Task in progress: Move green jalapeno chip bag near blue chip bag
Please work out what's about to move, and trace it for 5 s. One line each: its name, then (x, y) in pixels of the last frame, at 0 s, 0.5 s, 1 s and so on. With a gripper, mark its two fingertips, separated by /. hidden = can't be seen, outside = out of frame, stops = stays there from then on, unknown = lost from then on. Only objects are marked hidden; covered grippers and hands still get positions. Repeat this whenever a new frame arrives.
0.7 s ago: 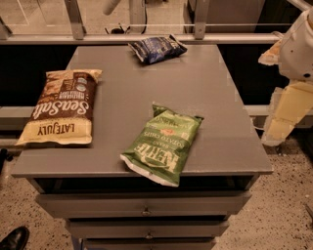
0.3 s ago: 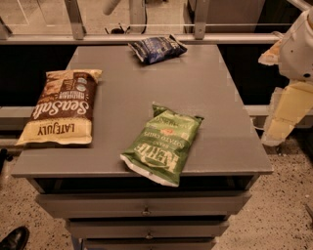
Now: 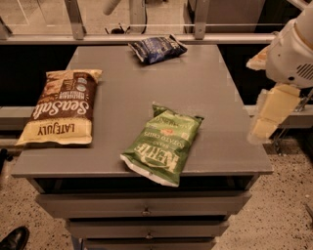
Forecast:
green jalapeno chip bag: (162, 144) (162, 144) (162, 144) (160, 145) (159, 145) (169, 133) (188, 114) (202, 101) (204, 89) (209, 65) (206, 46)
robot gripper: (254, 141)/(248, 65) (211, 144)/(210, 81) (183, 150)/(186, 94) (164, 154)/(170, 109) (158, 149)/(164, 120) (167, 134)/(170, 119) (185, 115)/(188, 104) (200, 102)/(203, 91) (202, 89)/(205, 79) (207, 64)/(210, 55) (202, 45)/(205, 38)

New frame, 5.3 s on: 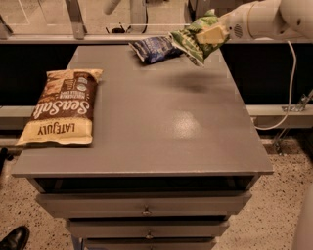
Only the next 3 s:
green jalapeno chip bag: (201, 38) (194, 43) (193, 47) (194, 51) stops
robot gripper: (197, 38)/(200, 32) (191, 41)/(193, 36) (189, 45)/(191, 40) (185, 49)/(192, 39) (179, 55)/(193, 37) (187, 55)/(199, 38) (201, 58)/(210, 38)

